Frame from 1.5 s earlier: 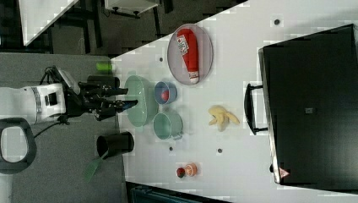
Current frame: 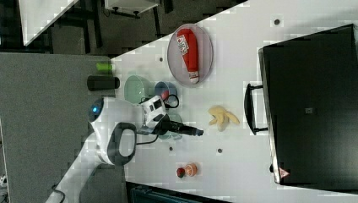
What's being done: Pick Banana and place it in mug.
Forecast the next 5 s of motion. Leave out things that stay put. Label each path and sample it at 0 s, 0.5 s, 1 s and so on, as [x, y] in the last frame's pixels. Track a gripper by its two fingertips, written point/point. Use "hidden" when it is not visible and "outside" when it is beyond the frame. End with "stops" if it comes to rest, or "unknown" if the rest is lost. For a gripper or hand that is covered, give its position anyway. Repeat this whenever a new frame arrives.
yellow peeled banana toy: [223, 117] [223, 117] [223, 116] [219, 115] [189, 115] [159, 116] [132, 117] [135, 125] [140, 129] [149, 127] [158, 125]
robot gripper: [203, 133]/[197, 131] [214, 122]/[208, 120] [224, 119]/[218, 117] [230, 116]/[224, 115] [202, 118]/[196, 116] [174, 120]/[167, 118] [148, 122]/[141, 120] [147, 131]/[141, 129] [148, 137]/[143, 134] [153, 135]/[148, 133] [159, 133]/[153, 132]

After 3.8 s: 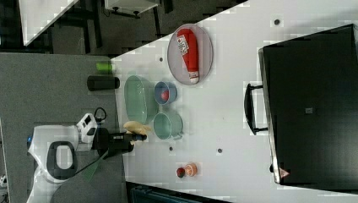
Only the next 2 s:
yellow peeled banana toy: [137, 130] [146, 128] [155, 126] [164, 124] [164, 124]
robot gripper: [147, 137]/[142, 135] [152, 136]/[146, 133] [157, 134]/[151, 132] [162, 132]/[156, 131] [144, 125]/[131, 120]

